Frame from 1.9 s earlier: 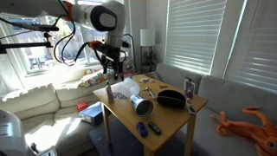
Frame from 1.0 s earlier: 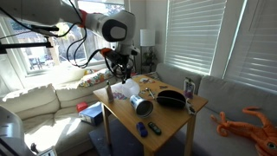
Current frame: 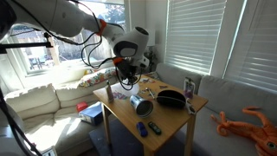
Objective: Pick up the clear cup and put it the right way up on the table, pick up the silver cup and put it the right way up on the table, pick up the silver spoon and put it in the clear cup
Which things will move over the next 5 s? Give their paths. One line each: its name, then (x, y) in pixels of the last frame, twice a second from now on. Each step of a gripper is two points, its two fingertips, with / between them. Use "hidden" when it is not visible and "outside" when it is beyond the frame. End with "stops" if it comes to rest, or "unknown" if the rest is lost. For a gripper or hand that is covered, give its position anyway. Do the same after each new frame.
gripper: (129, 85)/(125, 80) (128, 81)/(128, 80) (127, 80)/(127, 79) (122, 81)/(121, 81) (122, 82)/(121, 82) (128, 81)/(126, 81) (129, 81)/(122, 82) (134, 76)/(121, 76) (140, 81)/(127, 77) (144, 102)/(133, 92) (145, 102)/(138, 89)

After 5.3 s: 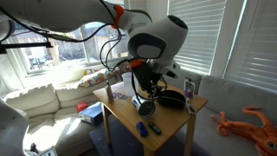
silver cup: (143, 107) (142, 107) (141, 107) (141, 106) (141, 100) (138, 100) (136, 99) (133, 98) stops
gripper: (149, 98)/(142, 84) (148, 104)/(143, 89) (145, 108)/(141, 95) (143, 104)/(141, 99) (141, 96)/(141, 96) (136, 94)/(135, 94) (134, 95)/(131, 93) (136, 91)/(129, 87) (140, 80)/(132, 75) (141, 79)/(132, 74) (156, 75)/(144, 72)

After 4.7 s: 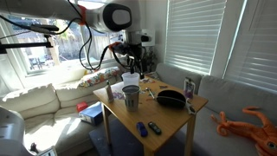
gripper: (143, 79)/(134, 74) (161, 75)/(148, 73) (163, 78)/(150, 78) (159, 82)/(145, 82) (158, 87)/(146, 86) (159, 87)/(146, 86) (159, 83)/(146, 82) (157, 83)/(145, 82) (156, 86)/(145, 85) (156, 89)/(145, 88) (153, 92)/(146, 91)

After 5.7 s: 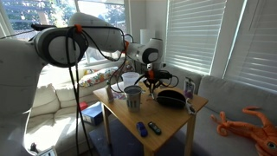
silver spoon: (152, 93) (156, 91) (157, 81) (149, 70) (142, 66) (134, 64) (129, 65) (128, 70) (129, 74) (129, 76) (129, 76)
gripper: (152, 93)/(151, 93) (157, 89)/(156, 89) (159, 78)/(158, 78) (150, 66)/(149, 66) (145, 63)/(144, 63) (138, 59)/(137, 59) (128, 60)/(127, 60) (125, 65)/(124, 65) (126, 69)/(125, 70) (125, 72)/(125, 72) (127, 72)/(126, 72)

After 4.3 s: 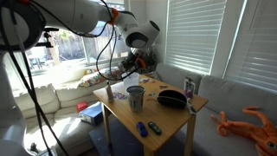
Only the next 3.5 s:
silver spoon: (129, 75) (129, 76) (129, 77) (128, 80) stops
gripper: (125, 71)/(124, 72) (126, 72)/(126, 72) (128, 72)/(125, 73) (131, 71)/(123, 73) (134, 66)/(124, 68) (141, 57)/(128, 58) (146, 58)/(132, 58) (146, 63)/(132, 61)

